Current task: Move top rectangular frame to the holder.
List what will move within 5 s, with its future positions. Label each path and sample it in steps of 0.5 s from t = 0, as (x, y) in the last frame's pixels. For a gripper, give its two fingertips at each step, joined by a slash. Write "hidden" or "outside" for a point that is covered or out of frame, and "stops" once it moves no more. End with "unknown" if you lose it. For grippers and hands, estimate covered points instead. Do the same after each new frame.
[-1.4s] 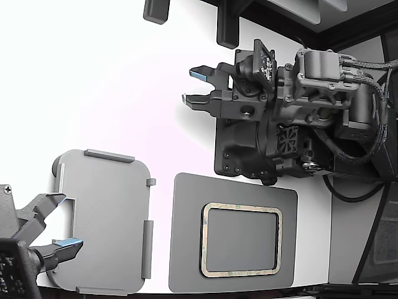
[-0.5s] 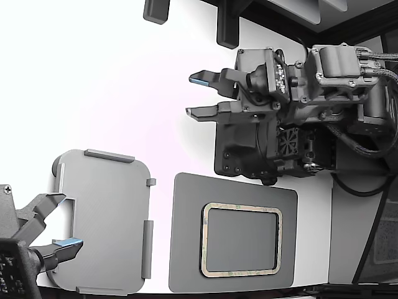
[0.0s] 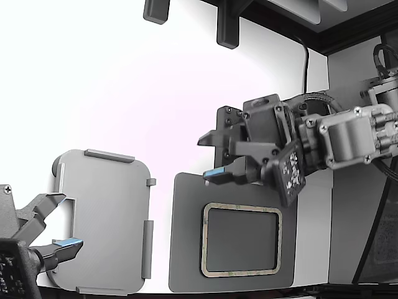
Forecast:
tan rectangular frame: (242, 240) (242, 240) (242, 240) (242, 240) (242, 240) (242, 240) (242, 240) (242, 240) (245, 242) (249, 243) (257, 263)
right gripper: (198, 143)/(204, 177) (200, 187)/(210, 210) (202, 230)/(215, 243) (203, 256)/(218, 262) (202, 254)/(217, 259) (201, 253)/(215, 257) (200, 252)/(211, 255) (200, 251)/(206, 253) (204, 251)/(209, 253) (207, 251)/(211, 253) (209, 242)/(214, 245)

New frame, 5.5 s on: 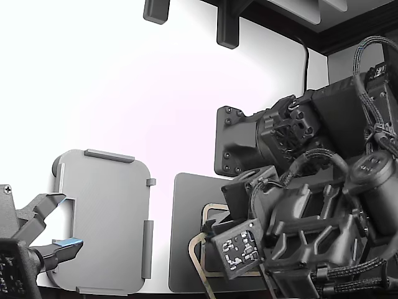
tan rectangular frame: (242, 280) (193, 266) (143, 243) (114, 230) (108, 225) (107, 223) (106, 223) stops
right gripper: (206, 229)/(210, 234) (171, 201)/(171, 207) (129, 172)/(126, 178) (103, 162)/(100, 168) (96, 159)/(93, 166) (93, 159)/(91, 165) (92, 158)/(90, 165) (92, 158)/(89, 164) (92, 154)/(87, 166) (105, 134)/(95, 152) (137, 85)/(125, 109)

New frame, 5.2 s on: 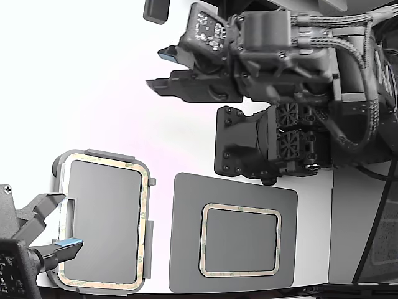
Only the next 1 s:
right gripper: (157, 53)/(147, 82) (184, 62)/(177, 90) (190, 73)/(183, 100)

